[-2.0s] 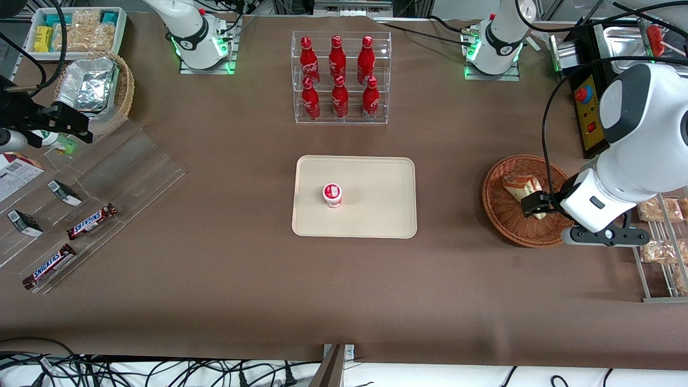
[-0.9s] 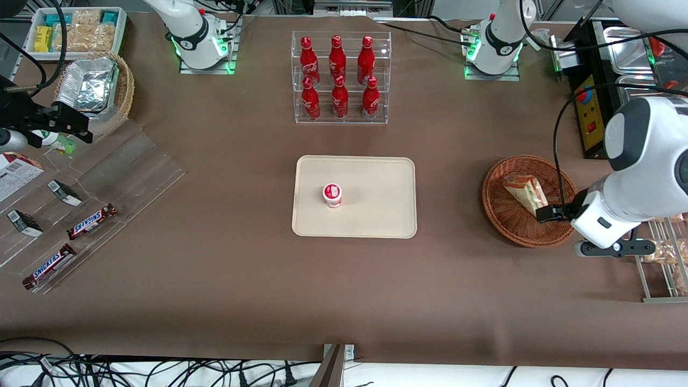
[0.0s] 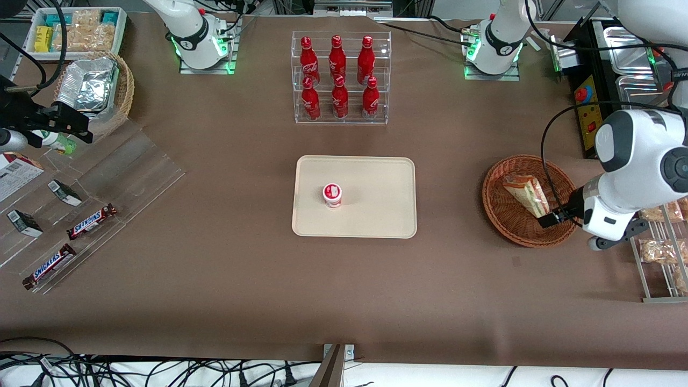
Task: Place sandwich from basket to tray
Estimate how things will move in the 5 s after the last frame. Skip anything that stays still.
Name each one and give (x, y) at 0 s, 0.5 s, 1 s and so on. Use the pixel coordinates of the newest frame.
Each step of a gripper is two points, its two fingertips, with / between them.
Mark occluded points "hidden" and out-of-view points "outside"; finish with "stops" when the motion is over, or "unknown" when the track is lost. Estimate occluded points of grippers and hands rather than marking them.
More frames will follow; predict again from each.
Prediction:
wrapped triangular sandwich: (527, 196) (527, 196) (527, 196) (527, 196) (527, 196) (527, 196) (527, 196) (521, 196) (506, 196) (490, 196) (439, 195)
gripper: (541, 222)/(570, 209) (533, 216)/(558, 200) (528, 207)/(552, 192) (522, 205)/(544, 187) (522, 202)/(546, 183) (521, 200)/(543, 181) (522, 198)/(537, 184) (526, 198)/(536, 189) (528, 194)/(542, 185) (478, 183)/(495, 178) (397, 175)/(412, 174)

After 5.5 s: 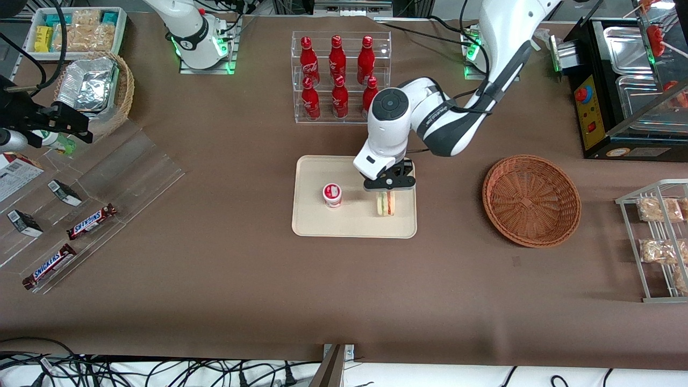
gripper: (377, 182)/(392, 181) (377, 187)/(391, 186) (375, 188)/(390, 187) (376, 189)/(390, 187) (374, 188)/(391, 186) (367, 188)/(395, 184) (366, 186)/(396, 180) (384, 198)/(417, 186) (427, 215)/(460, 200) (507, 212)/(547, 204) (527, 208)/(568, 209)

